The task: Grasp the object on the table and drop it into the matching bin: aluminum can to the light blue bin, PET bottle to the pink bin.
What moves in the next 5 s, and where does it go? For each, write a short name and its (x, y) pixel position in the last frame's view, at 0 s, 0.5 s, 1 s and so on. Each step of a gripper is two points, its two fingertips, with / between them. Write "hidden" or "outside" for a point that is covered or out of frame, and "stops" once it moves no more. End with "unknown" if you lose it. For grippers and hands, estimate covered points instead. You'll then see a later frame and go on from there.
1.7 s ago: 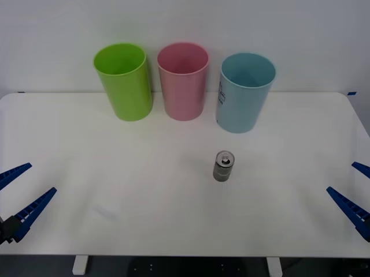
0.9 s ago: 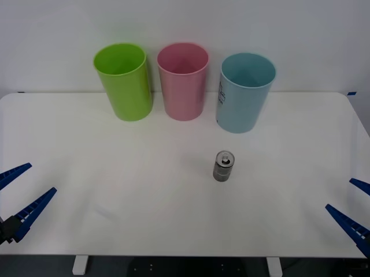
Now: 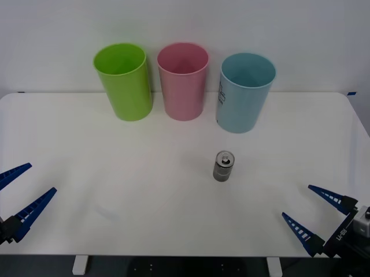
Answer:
black aluminum can: (223, 166) (223, 166) (223, 166) (223, 166) (223, 166) (223, 166) (223, 166) (225, 165) (228, 159) (232, 154) (242, 140)
robot's right gripper: (287, 214)/(310, 188) (262, 203)/(287, 181) (245, 195)/(270, 175) (234, 190)/(259, 171) (222, 182)/(247, 165) (212, 176)/(237, 159) (206, 171)/(230, 155) (211, 167)/(225, 158) (218, 161)/(219, 160) (222, 152)/(224, 151) (232, 138)/(233, 137)

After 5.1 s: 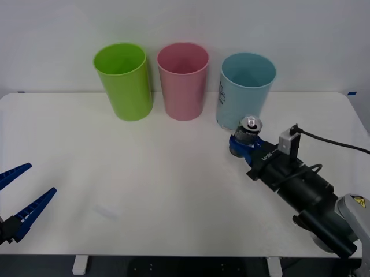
black aluminum can: (245, 136) (261, 114) (278, 85) (283, 60) (278, 43) (264, 42) (257, 40) hidden hidden hidden hidden
robot's right gripper: (234, 132)/(236, 131) (248, 110)/(249, 109) (263, 82)/(265, 81) (269, 57)/(271, 56) (266, 42)/(268, 41) (253, 40)/(255, 39) (247, 41)/(248, 40) (238, 41)/(261, 35) (238, 38)/(267, 30) (241, 59)/(271, 47) (244, 99)/(272, 80)

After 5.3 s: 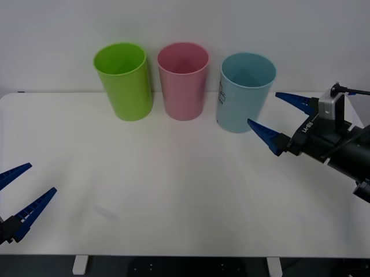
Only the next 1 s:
robot's right gripper: (251, 121)/(277, 97) (268, 153)/(290, 125) (281, 176)/(303, 149)

